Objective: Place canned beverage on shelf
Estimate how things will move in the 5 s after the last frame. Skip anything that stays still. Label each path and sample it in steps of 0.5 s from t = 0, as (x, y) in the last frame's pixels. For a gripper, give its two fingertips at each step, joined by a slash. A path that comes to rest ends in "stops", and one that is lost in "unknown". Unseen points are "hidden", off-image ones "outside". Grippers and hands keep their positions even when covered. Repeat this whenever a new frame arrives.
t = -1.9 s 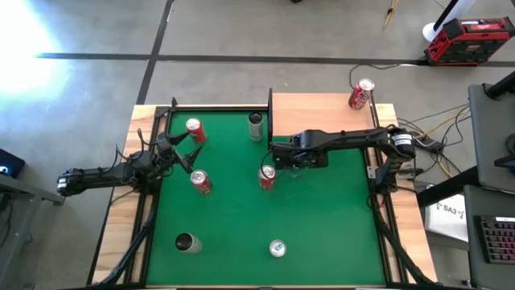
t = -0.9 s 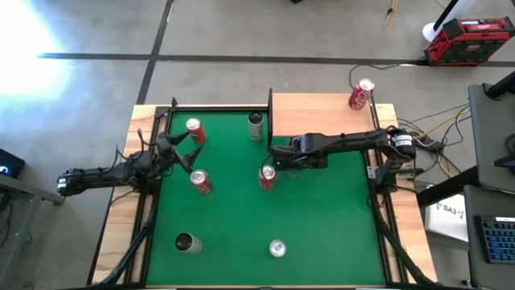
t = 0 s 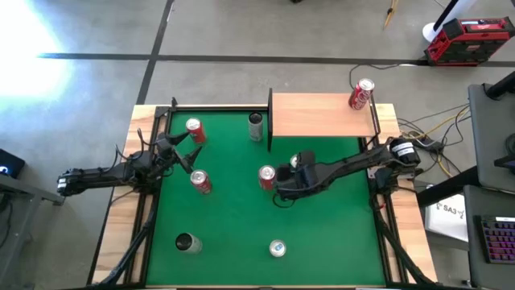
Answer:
blue and silver slim can: (296, 167) (296, 167) (296, 167) hidden hidden (327, 118) (335, 105) (336, 95) (340, 92) stops
robot's right gripper: (287, 167)/(307, 168) (286, 166)/(306, 167) (288, 162)/(304, 164) (291, 166)/(302, 167) (298, 153)/(312, 155) (319, 114)/(332, 119) (334, 95)/(346, 101) (333, 86)/(344, 92) stops

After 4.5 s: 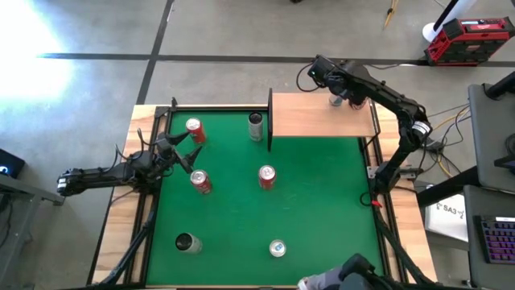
robot's right gripper: (336, 81)/(347, 88) (334, 82)/(347, 89) (329, 89)/(346, 97) (311, 120)/(331, 125) (293, 159)/(313, 159) (287, 194)/(308, 193) (277, 227)/(296, 222) (268, 246)/(286, 236) (271, 257)/(289, 245) (269, 261)/(285, 247) (268, 259)/(284, 245)

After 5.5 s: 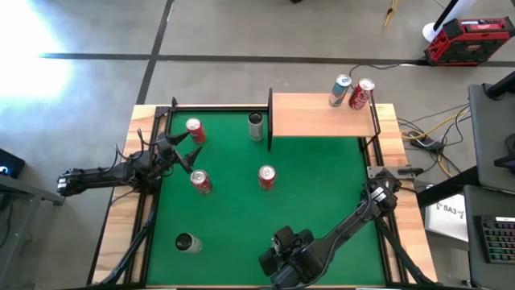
silver-topped slim can: (279, 245) hidden hidden hidden (302, 161) stops
robot's right gripper: (270, 251)/(281, 244) (280, 222)/(292, 219) (295, 168)/(308, 169) (298, 157)/(311, 158) (297, 156)/(309, 157) (294, 156)/(307, 157) (290, 157)/(309, 158) (282, 163)/(302, 161) (261, 174)/(280, 167) (255, 178)/(274, 171) (259, 180)/(278, 173)

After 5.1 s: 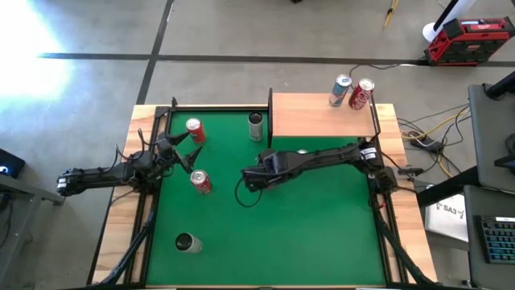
red soda can: (266, 177) (266, 177) (268, 177) hidden hidden hidden hidden (298, 202) (298, 202) (299, 204) (294, 198)
robot's right gripper: (259, 180)/(278, 173) (258, 174)/(276, 167) (256, 175)/(274, 170) (263, 177)/(277, 179) (285, 185)/(298, 194) (289, 193)/(299, 206) (291, 196)/(299, 210) (297, 196)/(307, 211) (293, 197)/(308, 211) (288, 205)/(310, 204) (288, 203)/(310, 202)

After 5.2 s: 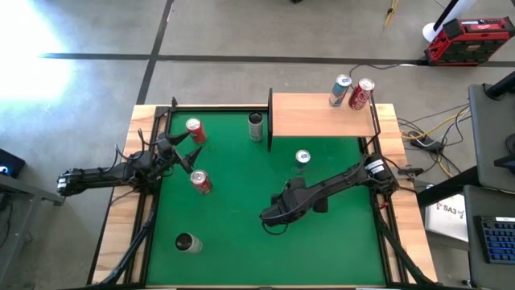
robot's right gripper: (289, 203)/(310, 203) (287, 203)/(303, 205) (275, 200)/(291, 199) (281, 196)/(297, 194) (280, 191)/(295, 190) (276, 192)/(297, 192) (278, 193)/(299, 192) (276, 193)/(296, 191) (279, 195)/(294, 193) (281, 191)/(296, 190) (288, 157)/(304, 157)

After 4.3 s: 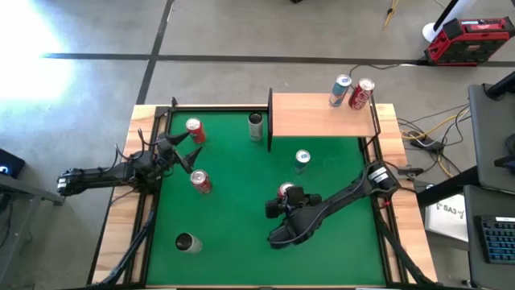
robot's right gripper: (279, 196)/(294, 194) (281, 175)/(297, 173) (304, 125)/(321, 128) (311, 104)/(327, 108) (312, 96)/(328, 102) (311, 88)/(326, 94) (310, 86)/(324, 92) (310, 87)/(324, 93) (308, 88)/(324, 94) (307, 90)/(325, 96) (307, 98)/(326, 104)

